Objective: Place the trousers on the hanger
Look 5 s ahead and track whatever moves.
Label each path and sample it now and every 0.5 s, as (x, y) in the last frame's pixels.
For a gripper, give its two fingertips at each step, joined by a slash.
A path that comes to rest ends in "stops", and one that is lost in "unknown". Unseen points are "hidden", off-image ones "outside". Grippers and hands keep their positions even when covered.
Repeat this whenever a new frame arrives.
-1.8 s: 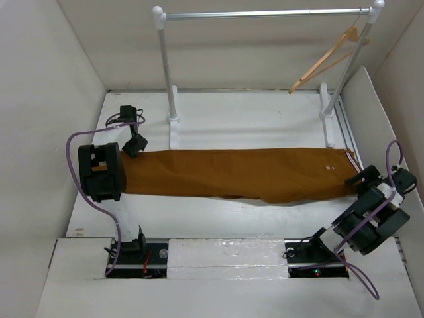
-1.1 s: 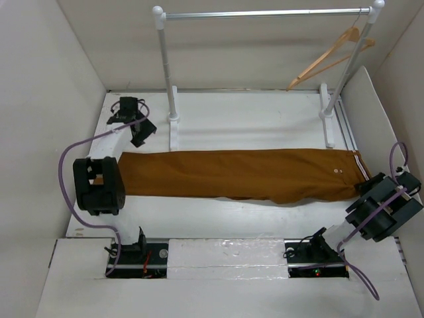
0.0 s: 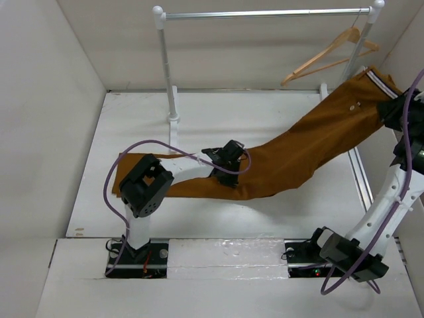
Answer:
brown trousers: (266, 158) (270, 151) (231, 161) (214, 164) (187, 183) (182, 187) stops
robot's left gripper: (235, 186)/(236, 187) (249, 178)/(251, 179) (172, 129)/(173, 128) (141, 95)/(142, 94) (107, 87)/(109, 85) (154, 158)/(156, 156) (222, 135)/(224, 135) (223, 157)/(227, 157) stops
robot's right gripper: (382, 102)/(385, 103) (346, 81)/(349, 81) (256, 104)/(259, 102) (190, 104)/(193, 103) (134, 160)/(144, 151) (206, 139)/(206, 139) (302, 62)/(323, 56) (318, 62)/(332, 66) (300, 56)/(310, 60) (295, 60)/(301, 62) (293, 63)/(295, 64)

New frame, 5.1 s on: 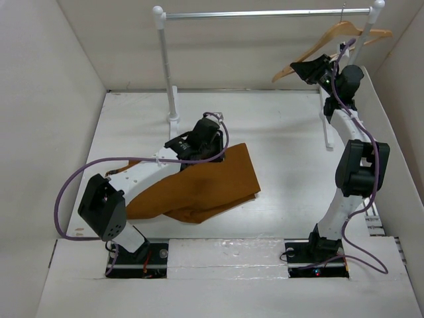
brown trousers: (182, 187) (182, 187) (182, 187) (182, 187) (182, 187) (182, 187) (182, 187) (182, 187) (182, 187) (182, 187) (192, 183)
wooden hanger: (333, 46) (302, 48) (282, 73) (263, 83) (249, 100) (244, 117) (251, 152) (250, 168) (250, 169) stops
robot's left gripper: (221, 155)/(224, 156) (221, 115)/(231, 115) (232, 96)/(247, 96) (241, 97)/(256, 99) (242, 96)/(250, 97) (239, 109)/(242, 109) (245, 143)/(247, 142) (248, 161)/(250, 160) (243, 165)/(245, 163) stops
robot's right gripper: (292, 63)/(294, 64) (268, 71)/(269, 71) (256, 97)/(257, 97) (242, 117)/(243, 116) (231, 135)/(232, 134) (243, 145)/(248, 140) (270, 143)/(270, 143) (263, 152)/(266, 150) (254, 163)/(257, 160) (246, 167)/(253, 162) (247, 169)/(247, 169)

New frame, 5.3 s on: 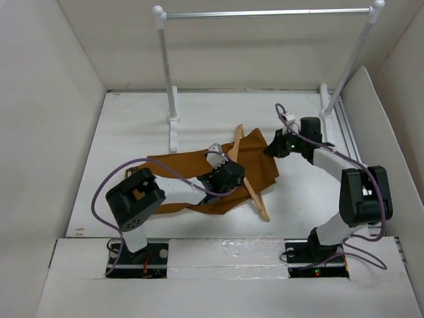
brown trousers: (205, 178) (234, 170) (235, 170) (235, 169) (236, 154) (245, 135) (241, 145) (241, 127) (241, 125) (284, 95) (296, 98)
wooden hanger: (246, 172) (229, 178) (225, 180) (229, 173) (234, 141) (238, 117) (238, 125) (239, 110) (244, 104) (296, 66) (307, 61)
robot's left gripper: (240, 169)/(242, 168) (224, 173)/(226, 172) (220, 173)/(223, 172) (224, 168)/(227, 168) (229, 128)/(233, 127) (234, 98)/(237, 97) (238, 106)/(242, 106) (237, 101)/(240, 101) (224, 68)/(252, 65) (199, 83)/(225, 80) (206, 128)/(229, 127)
robot's right gripper: (264, 151)/(264, 151) (295, 147)/(295, 147) (296, 148)/(296, 148) (286, 150)/(296, 150) (272, 126)/(284, 117) (234, 135)/(244, 121) (214, 142)/(222, 135) (217, 137)/(219, 136) (226, 117)/(228, 118) (271, 72)/(272, 74) (285, 62)/(285, 64)

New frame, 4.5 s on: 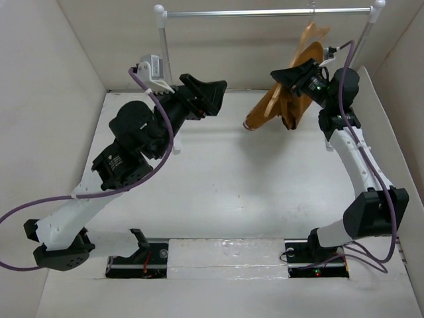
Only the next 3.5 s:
brown trousers: (286, 93) (297, 99) (299, 92) (302, 91) (305, 93) (310, 100) (312, 98) (313, 97)
wooden hanger: (299, 64) (307, 60) (314, 55) (320, 55) (326, 59) (334, 70) (336, 68) (337, 68)
robot's left gripper: (199, 83)/(225, 80) (206, 129)/(229, 127) (199, 138)/(222, 136) (197, 139)/(220, 137) (197, 138)/(220, 136) (192, 130)/(220, 127) (189, 129)/(218, 125) (193, 131)/(223, 128)
robot's right gripper: (271, 72)/(272, 74) (285, 62)/(285, 64) (294, 52)/(293, 55) (300, 52)/(299, 55) (306, 47)/(306, 56) (320, 52)/(330, 63) (329, 63)/(346, 74) (344, 72)/(367, 81)

